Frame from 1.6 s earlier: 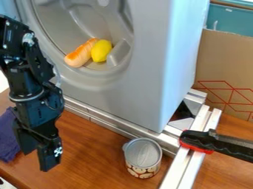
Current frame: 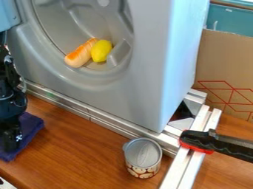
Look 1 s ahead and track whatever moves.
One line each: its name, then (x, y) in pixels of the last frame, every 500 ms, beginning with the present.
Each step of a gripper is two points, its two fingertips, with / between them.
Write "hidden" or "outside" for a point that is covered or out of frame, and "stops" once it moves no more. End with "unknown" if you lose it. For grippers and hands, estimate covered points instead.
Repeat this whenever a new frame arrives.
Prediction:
purple cloth: (12, 133) (16, 125) (23, 110)
robot gripper: (0, 140)/(9, 152) (1, 129)/(16, 142) (10, 115)/(24, 124)

